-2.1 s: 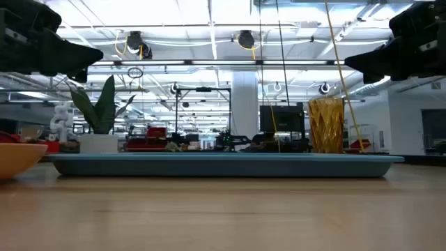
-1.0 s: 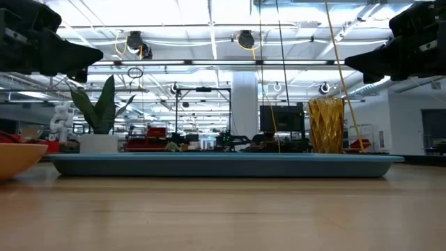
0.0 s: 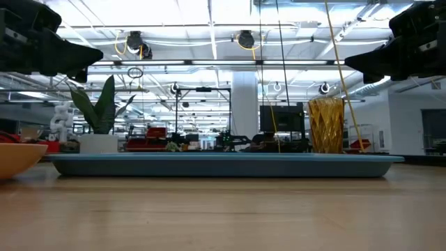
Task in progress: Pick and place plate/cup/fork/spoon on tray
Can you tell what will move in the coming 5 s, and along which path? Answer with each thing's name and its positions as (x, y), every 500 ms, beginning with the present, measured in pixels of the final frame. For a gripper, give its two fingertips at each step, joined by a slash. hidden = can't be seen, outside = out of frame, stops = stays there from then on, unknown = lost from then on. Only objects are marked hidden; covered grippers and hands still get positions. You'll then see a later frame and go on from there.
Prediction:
robot's left gripper: (101, 56)/(99, 55) (101, 56)/(99, 55) (101, 56)/(99, 55) (101, 56)/(99, 55) (102, 53)/(100, 51) (102, 51)/(100, 50) (102, 51)/(100, 50) (102, 51)/(100, 50) (101, 30)/(99, 28) outside outside
robot's right gripper: (349, 67)/(349, 67) (349, 67)/(349, 67) (349, 67)/(349, 67) (352, 29)/(352, 29) outside outside outside outside (315, 12)/(315, 12) (318, 28)/(318, 28) (331, 56)/(331, 56)

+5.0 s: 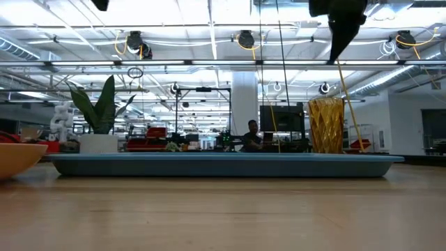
amber textured cup: (327, 128) (327, 128) (327, 128) (327, 128) (327, 128) (325, 124) (307, 100) (298, 91) (293, 93) (292, 105) (290, 117)
robot's left gripper: outside outside (165, 2)/(164, 1) (163, 4)/(162, 3) (163, 5)/(162, 3) outside outside outside (169, 1)/outside (178, 6)/(178, 4) (178, 9)/(178, 8)
robot's right gripper: (331, 56)/(331, 56) (334, 63)/(334, 63) (330, 78)/(328, 78) (325, 87)/(323, 86) (333, 104)/(331, 103) (330, 104)/(330, 104) (312, 78)/(311, 78) (300, 59)/(300, 59) (295, 82)/(295, 82) (298, 95)/(298, 95) (296, 96)/(296, 96)

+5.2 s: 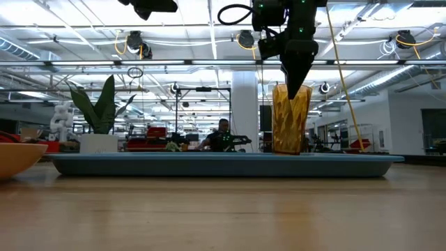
robot's left gripper: (178, 9)/(178, 8) (178, 9)/(178, 8) (178, 9)/(178, 8) (178, 9)/(178, 8) (178, 9)/(177, 8) (178, 9)/(177, 8) outside outside outside outside outside
robot's right gripper: (294, 96)/(294, 96) (293, 96)/(293, 96) (293, 96)/(293, 96) (288, 96)/(289, 95) (277, 92)/(279, 92) (269, 72)/(272, 70) (269, 36)/(270, 39) (306, 53)/(293, 60) (292, 42)/(285, 53) (279, 32)/(274, 44) (266, 18)/(260, 27)

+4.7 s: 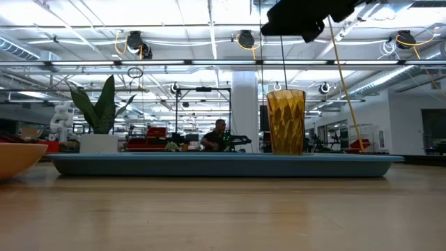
orange plate: (11, 160) (11, 160) (11, 160) (11, 160) (11, 134) (10, 108) (34, 76) (84, 56) (148, 61) (213, 66) (238, 117)
robot's left gripper: outside outside outside outside outside outside outside outside outside (209, 46)/(209, 45) (227, 118)/(227, 118)
robot's right gripper: (272, 21)/(267, 33) (261, 23)/(257, 31) (259, 25)/(255, 33) (259, 25)/(255, 33) (259, 25)/(255, 33) (260, 23)/(256, 32) (281, 25)/(274, 37) (309, 39)/(300, 52) (330, 7)/(325, 21) (330, 3)/(326, 13) (328, 1)/(325, 13)

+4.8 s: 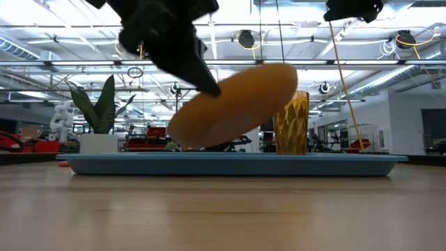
orange plate: (232, 106) (247, 134) (252, 138) (256, 144) (258, 153) stops
robot's left gripper: (221, 95)/(221, 95) (234, 139)/(234, 140) (236, 139)/(235, 140) (242, 136)/(241, 137) (245, 134)/(243, 135) (244, 96)/(243, 96) (198, 88)/(199, 87) (145, 113)/(147, 114) (105, 130)/(121, 134) (74, 143)/(89, 148) (83, 158)/(94, 160)
robot's right gripper: (329, 4)/(326, 15) (328, 1)/(325, 12) (327, 0)/(324, 11) outside/(323, 9) outside/(323, 10) outside/(323, 10) outside/(325, 8) outside outside outside outside

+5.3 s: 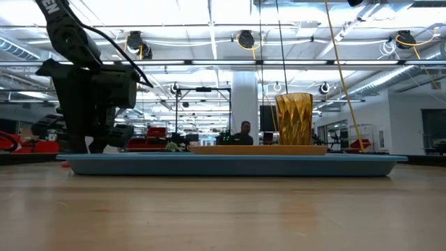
orange plate: (258, 153) (258, 153) (258, 153) (258, 153) (258, 153) (258, 153) (258, 153) (258, 151) (257, 153) (264, 153) (270, 153)
red plastic utensil: (84, 164) (83, 164) (98, 146) (122, 127) (149, 109) (164, 135) (175, 152) (175, 150) (173, 142) (176, 148) (178, 153)
robot's left gripper: (89, 162)/(100, 164) (93, 164)/(96, 164) (105, 151)/(107, 152) (143, 118)/(146, 118) (167, 113)/(170, 112) (180, 137)/(184, 136) (186, 148)/(189, 148) (185, 149)/(188, 148) (177, 141)/(180, 140) (187, 149)/(190, 148) (189, 148)/(192, 148)

